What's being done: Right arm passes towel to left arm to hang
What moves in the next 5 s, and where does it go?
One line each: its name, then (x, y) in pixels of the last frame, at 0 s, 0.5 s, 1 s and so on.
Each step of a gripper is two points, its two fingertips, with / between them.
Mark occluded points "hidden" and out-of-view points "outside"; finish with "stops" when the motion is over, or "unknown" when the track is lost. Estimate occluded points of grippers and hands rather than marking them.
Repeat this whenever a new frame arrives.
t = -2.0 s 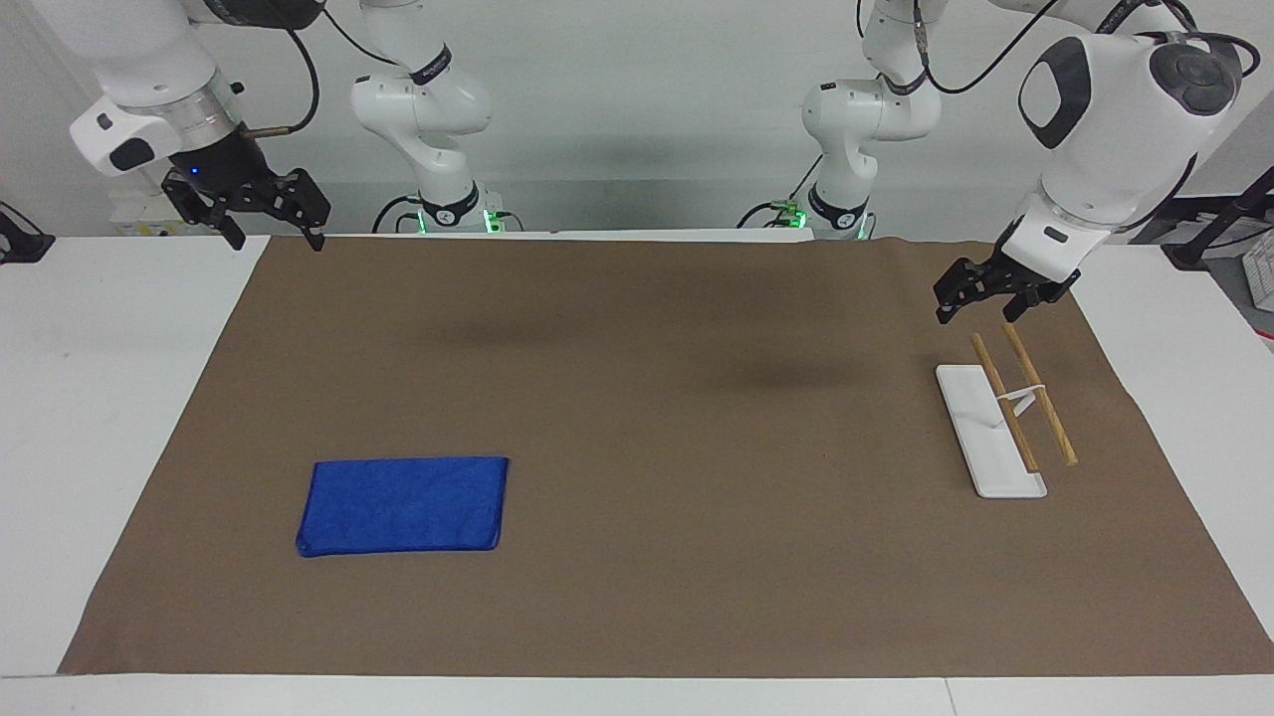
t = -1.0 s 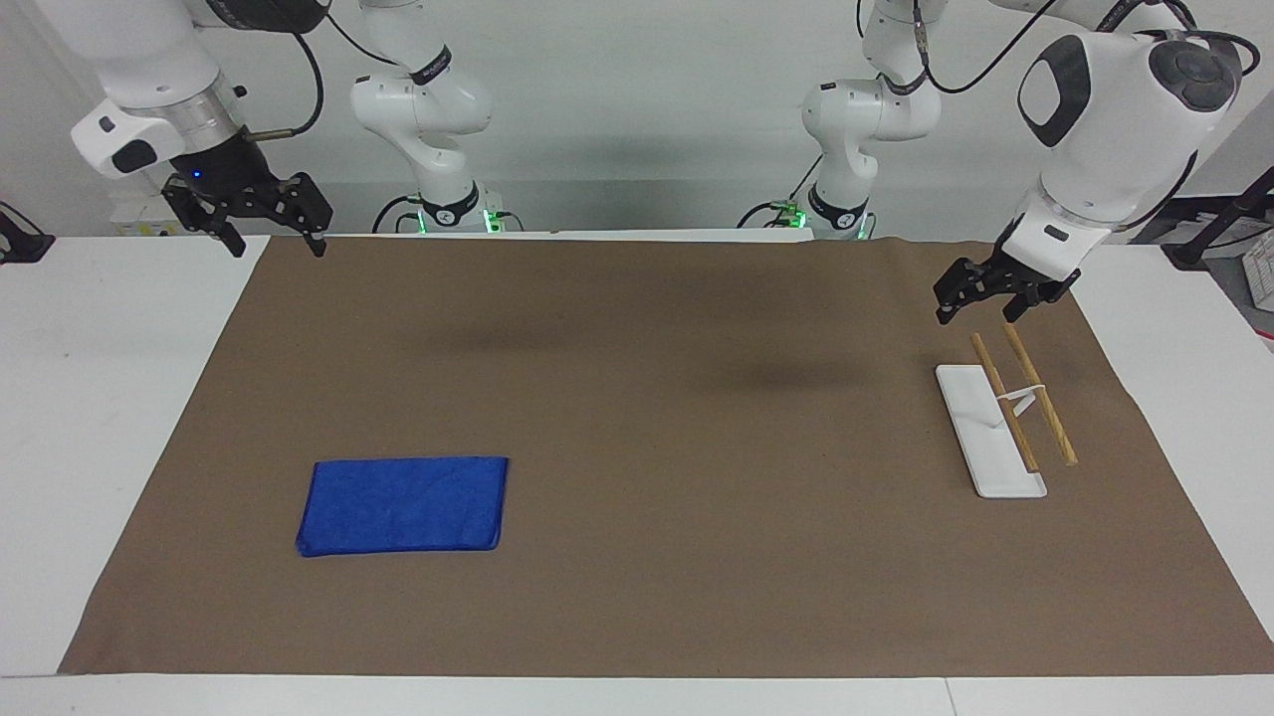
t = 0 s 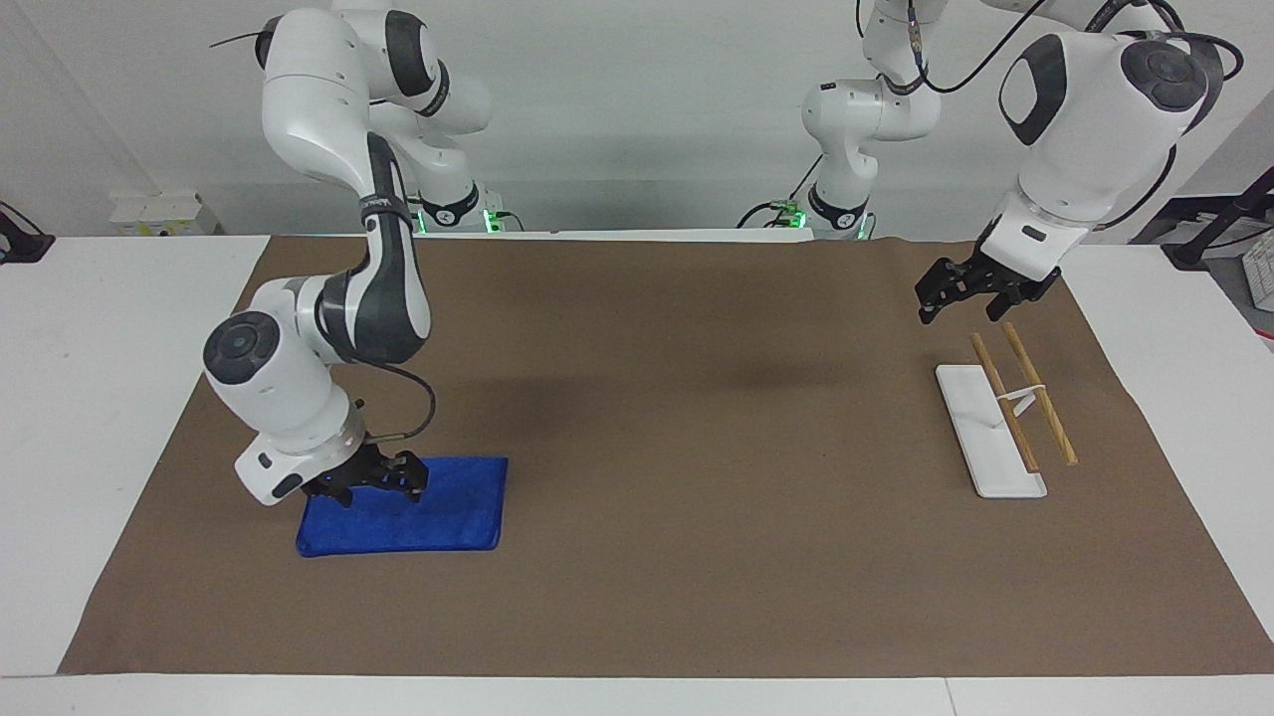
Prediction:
blue towel: (402, 505) (402, 505) (402, 506) (417, 499) (473, 469) (562, 435) (671, 407) (719, 364) (719, 344) stops
robot's left gripper: (928, 319)/(990, 316) (926, 318)/(988, 314) (926, 317)/(988, 314) (926, 317)/(988, 314) (926, 317)/(988, 314) (908, 319)/(962, 309) (853, 330)/(879, 301) (821, 368)/(837, 335) (780, 387)/(792, 351) (736, 382)/(745, 355) (737, 373)/(738, 373)
robot's right gripper: (352, 502)/(414, 498) (369, 509)/(424, 504) (381, 509)/(419, 505) (397, 508)/(402, 507) (441, 464)/(443, 464) (541, 430)/(542, 431) (648, 396)/(649, 397) (692, 355)/(693, 356) (695, 332)/(696, 333) stops

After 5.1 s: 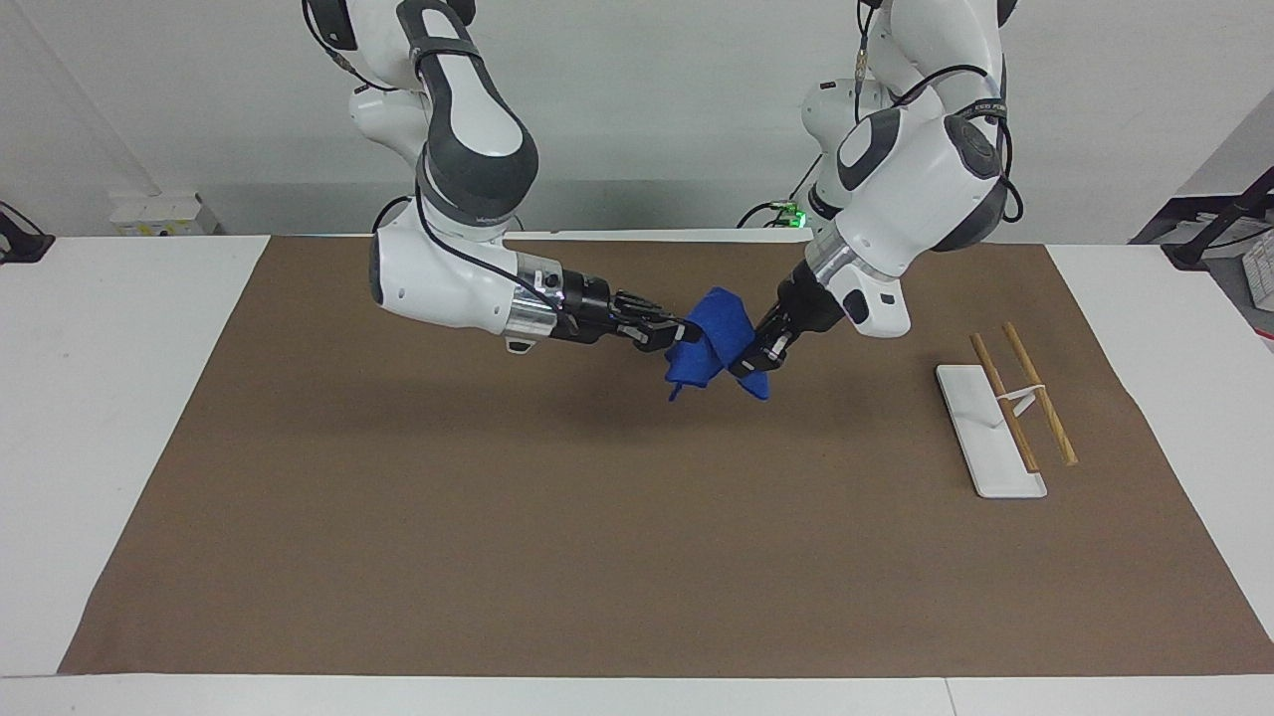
blue towel: (717, 342) (717, 358) (813, 413) (916, 424) (972, 417) (1013, 411) (1046, 408) (1057, 408) (1064, 410) (1039, 415) (1028, 411)
robot's left gripper: (737, 374)/(738, 373) (741, 375)/(741, 374) (823, 395)/(823, 394) (932, 408)/(932, 407) (995, 403)/(994, 401) (1069, 381)/(1068, 380) (1112, 382)/(1112, 381) (1134, 388)/(1134, 388) (1147, 395)/(1147, 394) (1102, 389)/(1102, 388) (1097, 376)/(1098, 372)
robot's right gripper: (696, 332)/(697, 333) (683, 332)/(696, 342) (553, 380)/(607, 385) (337, 378)/(408, 383) (204, 275)/(285, 281) (207, 243)/(286, 246) (223, 246)/(299, 247) stops

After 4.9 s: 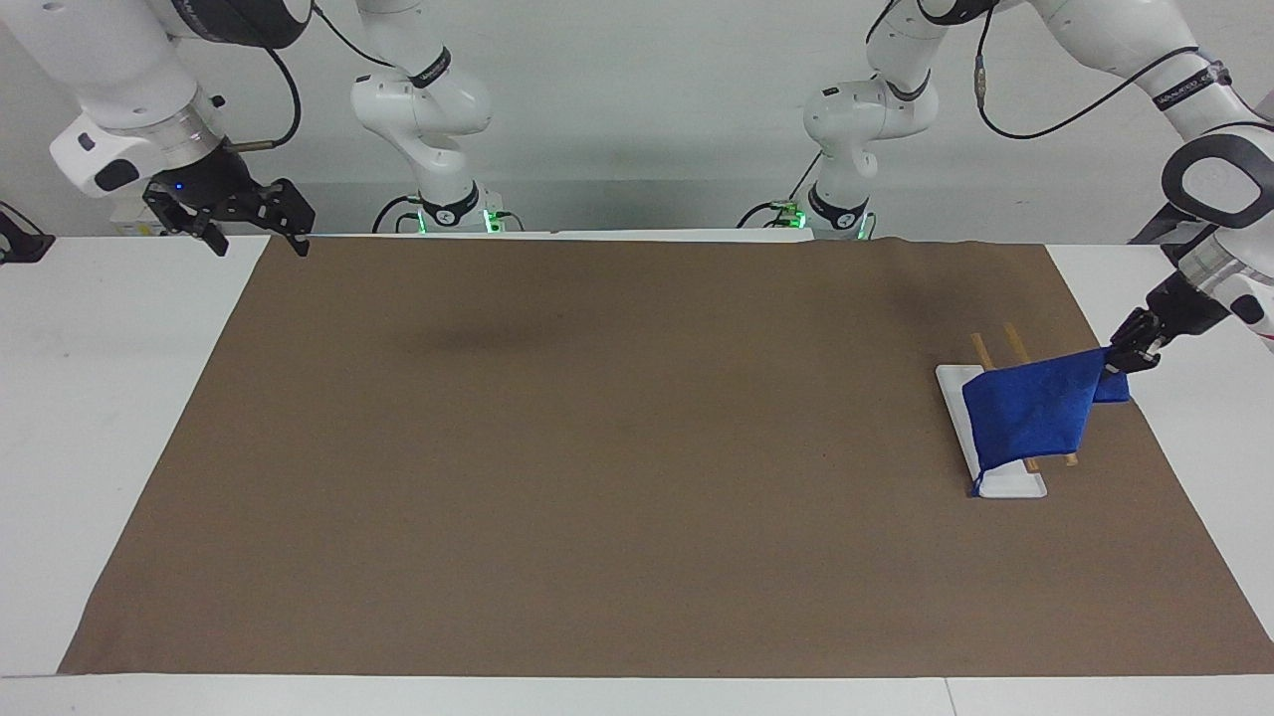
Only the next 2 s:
robot's left gripper: (1096, 377)/(1096, 375) (1101, 379)/(1116, 358) (1070, 381)/(1125, 369) (1010, 350)/(1077, 349) (993, 348)/(1058, 344)

